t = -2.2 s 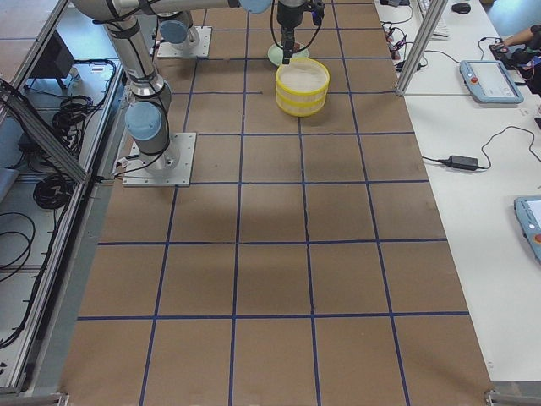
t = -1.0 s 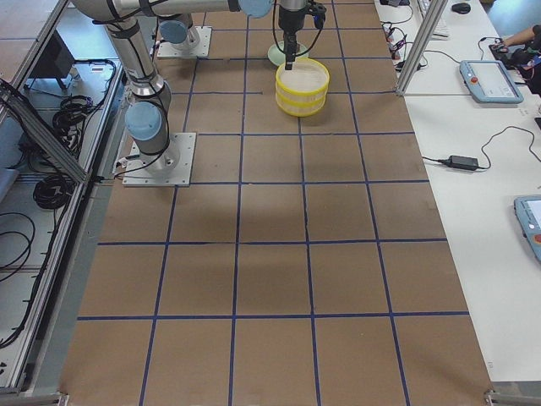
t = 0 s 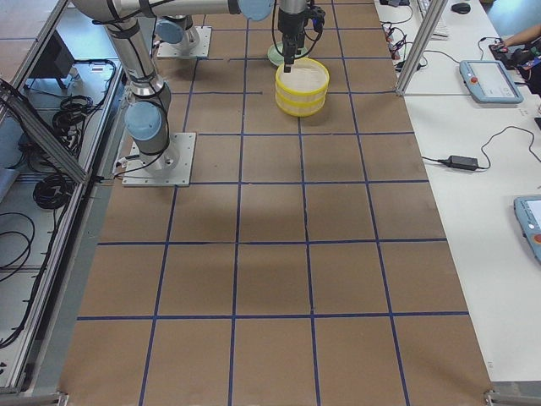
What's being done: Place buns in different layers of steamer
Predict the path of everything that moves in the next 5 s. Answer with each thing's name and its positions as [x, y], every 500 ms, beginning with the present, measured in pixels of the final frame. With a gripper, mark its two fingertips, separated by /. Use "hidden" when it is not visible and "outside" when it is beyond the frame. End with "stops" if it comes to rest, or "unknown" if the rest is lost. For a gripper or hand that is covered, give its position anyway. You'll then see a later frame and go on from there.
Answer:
robot's left gripper: [295, 46]/[298, 55] [294, 54]/[298, 63] [293, 59]/[294, 61] [303, 45]/[303, 45] [303, 33]/[304, 34] [297, 14]/[297, 14] [290, 5]/[290, 6] stops
robot's right gripper: [286, 56]/[287, 72] [286, 56]/[287, 72] [286, 56]/[287, 72] [285, 56]/[287, 72] [285, 56]/[287, 72] [292, 58]/[294, 74] [314, 67]/[316, 83] [313, 77]/[313, 93] [309, 88]/[308, 100] [306, 94]/[305, 98] [306, 91]/[306, 93]

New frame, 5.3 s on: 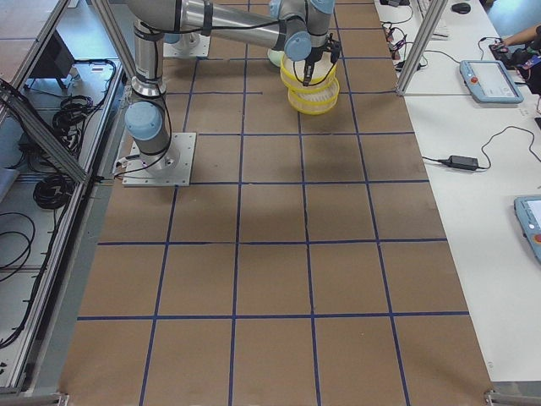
yellow steamer layer with white liner: [308, 72] [312, 70] [315, 80] [317, 91] [319, 102] [319, 105] [319, 105] [319, 102] [320, 95] [320, 86] [318, 79]
robot's left gripper: [290, 5]/[290, 6] [297, 18]/[297, 18] [306, 45]/[306, 46] [311, 72]/[311, 72] [308, 67]/[316, 73] [307, 65]/[316, 72] [306, 64]/[315, 72] [308, 60]/[315, 68] [313, 46]/[315, 57] [311, 41]/[311, 52] [307, 37]/[306, 50]
robot's right gripper: [306, 84]/[306, 85] [311, 83]/[310, 84] [316, 94]/[316, 96] [318, 110]/[318, 112] [318, 119]/[318, 121] [317, 120]/[317, 122] [317, 120]/[317, 122] [318, 118]/[318, 120] [318, 114]/[318, 116] [316, 99]/[316, 100] [313, 88]/[313, 90]

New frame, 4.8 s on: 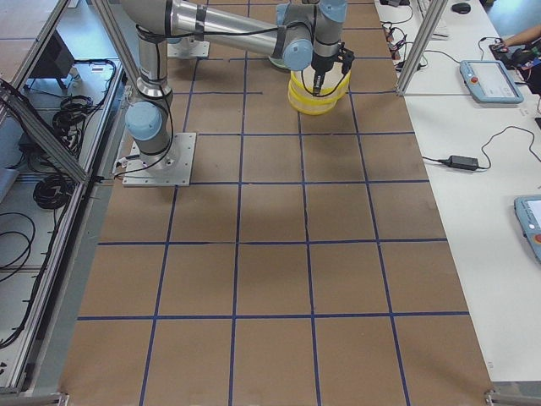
robot's left gripper: [309, 39]/[308, 51] [304, 35]/[302, 48] [300, 35]/[299, 48] [298, 39]/[297, 52] [295, 39]/[294, 52] [294, 39]/[293, 51] [292, 39]/[291, 51] [292, 44]/[292, 48] [299, 39]/[299, 40] [306, 36]/[307, 37] [316, 45]/[316, 45]
robot's right gripper: [316, 91]/[315, 92] [312, 90]/[311, 92] [311, 93]/[310, 94] [309, 94]/[309, 95] [308, 93]/[307, 95] [309, 93]/[308, 95] [309, 94]/[309, 96] [310, 93]/[308, 96] [315, 78]/[312, 92] [309, 66]/[306, 82] [300, 57]/[300, 74]

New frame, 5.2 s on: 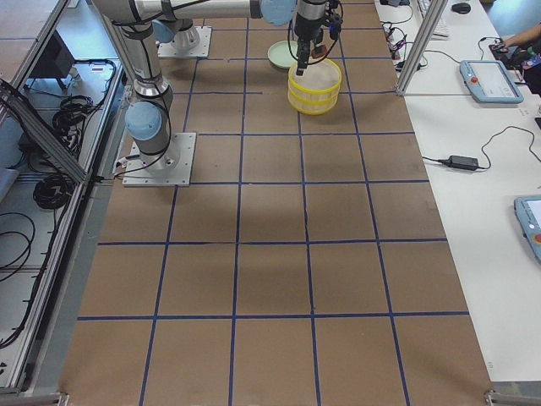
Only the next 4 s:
brown bun: [319, 52] [317, 57] [315, 63] [315, 73] stops
robot's left gripper: [318, 52]/[318, 53] [315, 56]/[321, 60] [314, 54]/[321, 60] [313, 54]/[318, 60] [312, 22]/[309, 32] outside outside outside outside

